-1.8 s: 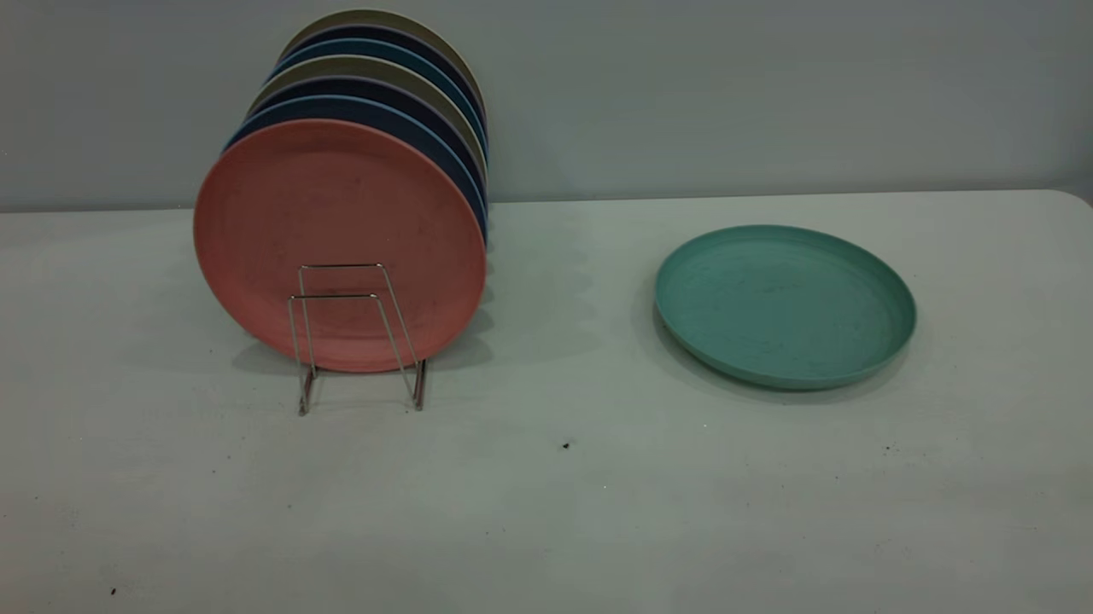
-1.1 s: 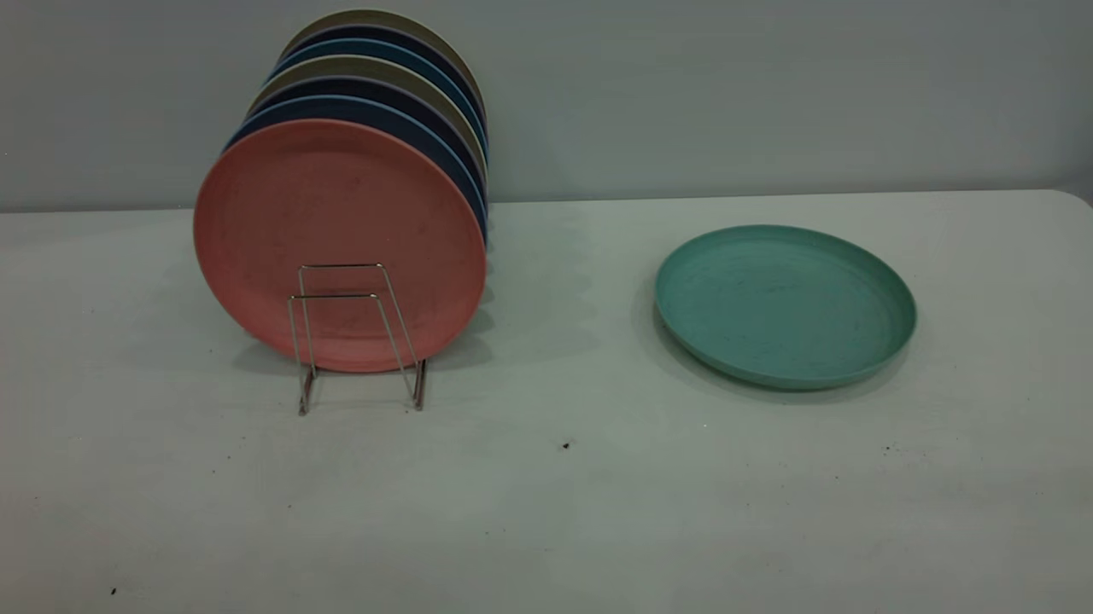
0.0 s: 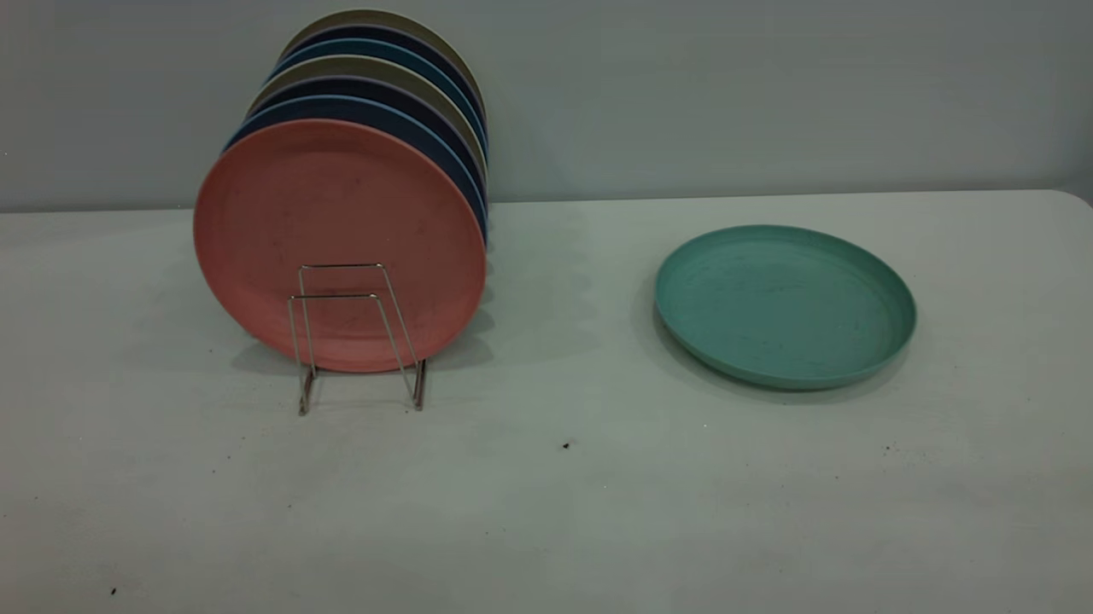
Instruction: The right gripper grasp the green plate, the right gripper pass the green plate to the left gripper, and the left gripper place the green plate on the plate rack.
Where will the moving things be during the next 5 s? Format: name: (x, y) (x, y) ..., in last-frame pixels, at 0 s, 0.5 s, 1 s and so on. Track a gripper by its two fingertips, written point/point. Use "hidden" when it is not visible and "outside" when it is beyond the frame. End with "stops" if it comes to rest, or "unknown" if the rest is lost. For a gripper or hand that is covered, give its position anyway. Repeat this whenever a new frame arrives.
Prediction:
green plate: (786, 305) (786, 305) (786, 305) (786, 305) (786, 305) (781, 300) (756, 276) (731, 252) (701, 236) (647, 251) (522, 213)
robot's left gripper: outside outside outside (193, 137)/(255, 120) (471, 233)/(531, 225) (494, 260)/(553, 251) (495, 256)/(555, 246) (522, 230)/(584, 216) (556, 193)/(620, 178) (587, 193)/(600, 190) (474, 140)/(485, 138)
robot's right gripper: outside outside outside (937, 243)/(1002, 260) (918, 285)/(967, 312) (875, 328)/(913, 355) (867, 341)/(870, 343) (838, 285)/(839, 286) (804, 256)/(805, 257) (768, 265)/(771, 269) (868, 76)/(890, 116)

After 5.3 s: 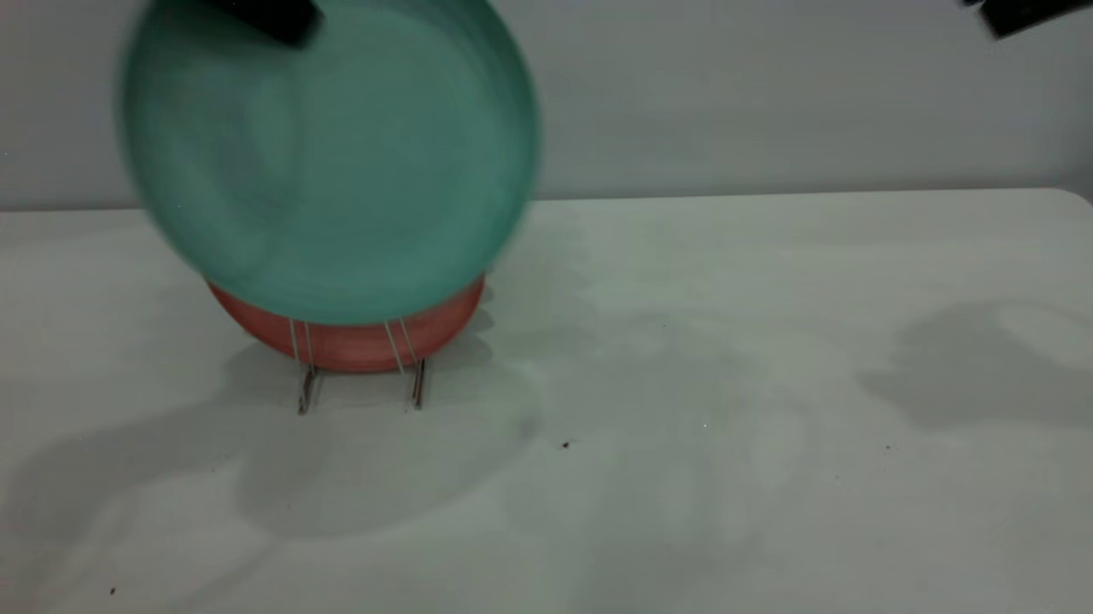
green plate: (330, 138) (292, 126) (254, 114) (243, 116) (268, 136) (268, 136) (268, 136) (259, 132) (254, 145) (266, 186) (359, 272)
robot's left gripper: (299, 27)/(306, 28) outside outside (263, 14)/(260, 27) (293, 34)/(290, 47) (292, 34)/(290, 47) (292, 33)/(289, 46) (284, 28)/(281, 42) (283, 47)/(280, 60) (297, 90)/(292, 106) (288, 39)/(281, 92)
robot's right gripper: outside/(987, 20) outside outside outside outside outside outside outside outside outside outside

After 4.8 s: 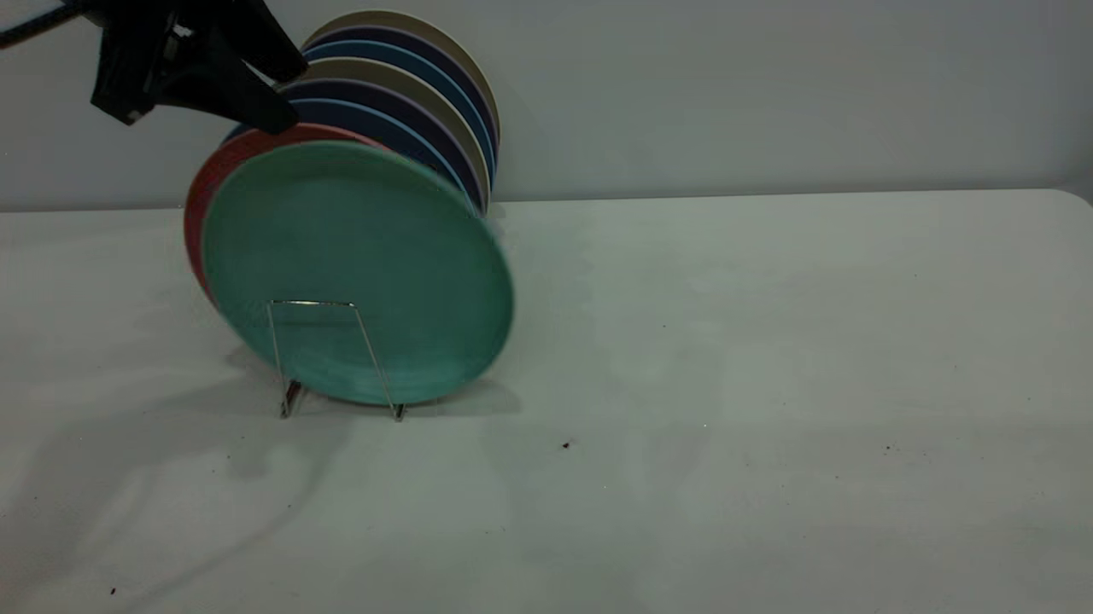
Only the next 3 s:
robot's left gripper: (300, 77)/(289, 124) outside outside outside outside outside outside

